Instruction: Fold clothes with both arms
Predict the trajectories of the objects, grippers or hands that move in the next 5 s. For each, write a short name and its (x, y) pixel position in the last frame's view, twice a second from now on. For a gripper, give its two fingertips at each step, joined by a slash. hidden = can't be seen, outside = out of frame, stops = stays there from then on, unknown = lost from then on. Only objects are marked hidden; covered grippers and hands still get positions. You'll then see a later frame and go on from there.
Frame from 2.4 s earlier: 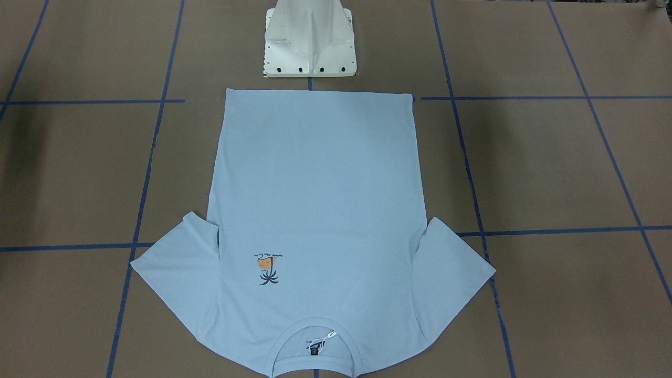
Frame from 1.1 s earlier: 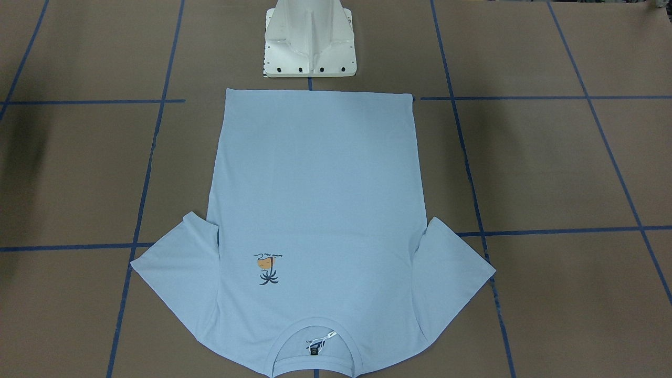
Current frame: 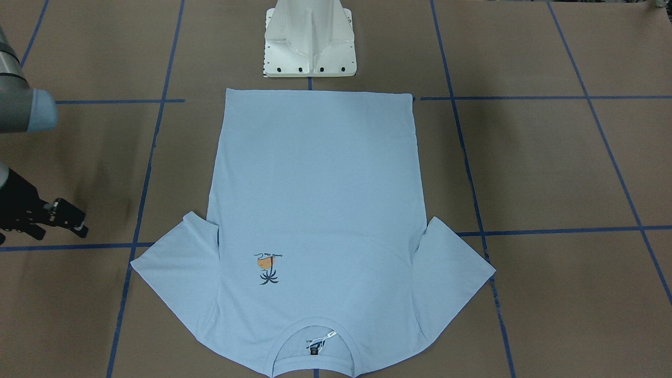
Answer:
robot's right gripper: (101, 244)/(62, 245) (148, 273)/(110, 271) (148, 275)/(115, 274) (146, 273)/(124, 272) (142, 269)/(121, 268) (138, 269)/(130, 268) (152, 263)/(152, 263) (210, 262)/(210, 262) (247, 273)/(247, 273) (273, 270)/(262, 268) (300, 251)/(262, 249)

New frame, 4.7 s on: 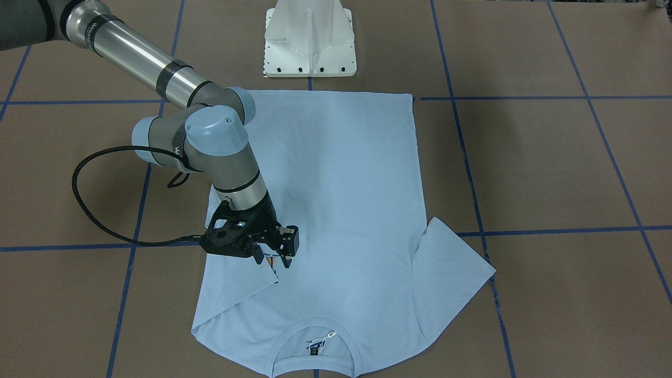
robot's left gripper: outside outside outside/(633, 161) (574, 211)/(539, 202) (545, 246)/(510, 238) (515, 250)/(483, 246) (511, 256)/(482, 253) (508, 268)/(479, 266) (504, 273)/(477, 271) (501, 274)/(477, 272) (497, 274)/(477, 272)
robot's right gripper: (286, 266)/(263, 263) (294, 232)/(255, 233) (248, 158)/(211, 167) (225, 128)/(190, 140) stops

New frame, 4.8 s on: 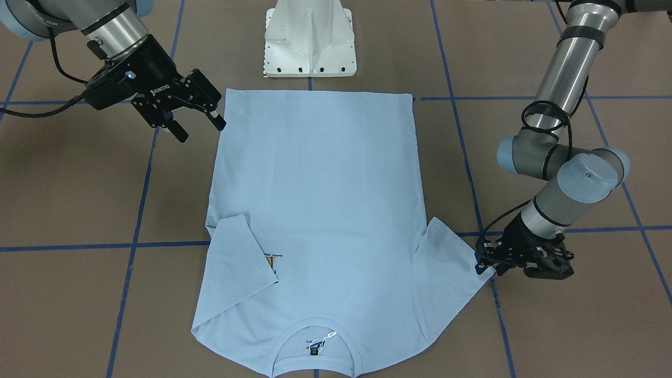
robot's left gripper: (499, 273)/(476, 272) (491, 274)/(481, 273) (481, 274)/(481, 274) (443, 266)/(442, 266) (396, 261)/(396, 261) (394, 274)/(393, 274) (391, 262)/(379, 262) (392, 206)/(369, 203) (398, 190)/(374, 185) stops
robot's right gripper: (223, 129)/(188, 141) (223, 129)/(188, 140) (223, 129)/(188, 140) (223, 129)/(188, 140) (222, 130)/(188, 141) (224, 130)/(189, 141) (227, 136)/(192, 146) (254, 122)/(223, 123) (254, 90)/(228, 84) (241, 90)/(221, 83) (239, 94)/(222, 87)

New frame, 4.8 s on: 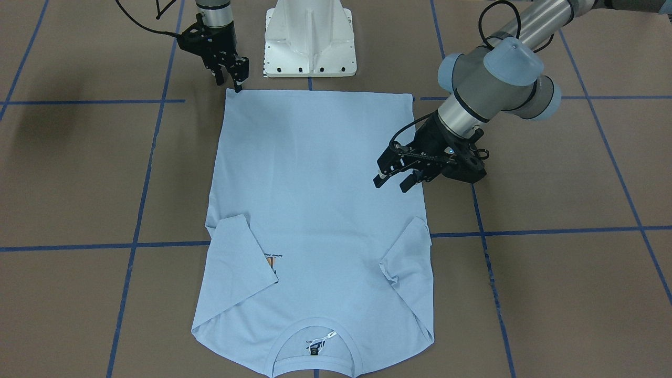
robot's left gripper: (400, 191)/(376, 186) (401, 191)/(376, 187) (400, 189)/(376, 185) (390, 144)/(368, 144) (406, 112)/(386, 115) (408, 102)/(390, 106) (411, 100)/(394, 104) (412, 100)/(395, 104) (411, 101)/(398, 104) (401, 98)/(401, 98) (389, 83)/(389, 83)
robot's right gripper: (240, 93)/(221, 85) (235, 94)/(227, 90) (231, 93)/(231, 93) (233, 91)/(233, 91) (232, 91)/(232, 91) (232, 91)/(232, 91) (232, 91)/(232, 91) (233, 91)/(232, 91) (233, 91)/(233, 91) (233, 91)/(233, 91) (230, 77)/(230, 77)

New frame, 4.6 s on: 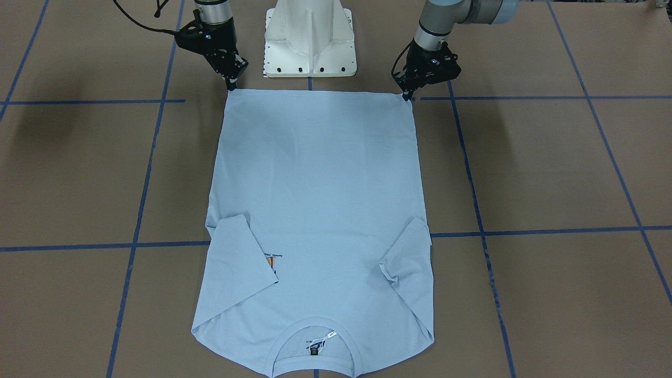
light blue T-shirt: (317, 237) (317, 235) (316, 232) (316, 233) (317, 254) (317, 267) (317, 271) stops
robot's left gripper: (400, 97)/(399, 97) (388, 81)/(388, 81) (385, 72)/(384, 72) (403, 111)/(403, 111) (422, 181)/(422, 181) (443, 242)/(442, 242) (441, 279)/(441, 279) (441, 289)/(441, 289) (437, 291)/(436, 292) (441, 289)/(431, 294) (437, 259)/(426, 263)
robot's right gripper: (233, 91)/(232, 91) (229, 75)/(229, 75) (224, 78)/(223, 78) (224, 112)/(224, 112) (205, 193)/(204, 193) (191, 257)/(191, 257) (192, 284)/(192, 284) (191, 295)/(191, 295) (195, 301)/(195, 301) (212, 302)/(195, 298) (215, 244)/(192, 239)

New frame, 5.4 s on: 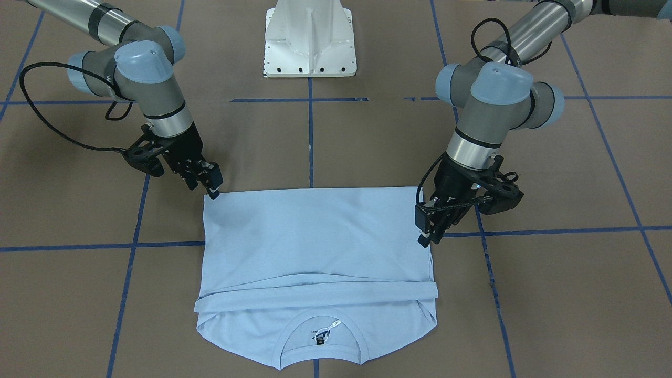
light blue T-shirt: (317, 274) (317, 274) (317, 274) (317, 274) (317, 274) (313, 268) (288, 226) (263, 184) (246, 155) stops
robot's left gripper: (434, 243)/(423, 246) (434, 241)/(423, 245) (435, 242)/(424, 245) (436, 242)/(425, 245) (435, 242)/(424, 245) (434, 242)/(423, 245) (433, 241)/(422, 244) (419, 223)/(407, 226) (385, 181)/(372, 182) (376, 162)/(361, 163) (384, 162)/(369, 166)
robot's right gripper: (215, 199)/(196, 190) (220, 197)/(203, 188) (218, 204)/(203, 196) (217, 207)/(202, 198) (216, 206)/(204, 199) (213, 197)/(213, 197) (206, 167)/(206, 167) (193, 90)/(193, 90) (204, 41)/(201, 40) (226, 65)/(201, 62) (229, 143)/(203, 136)

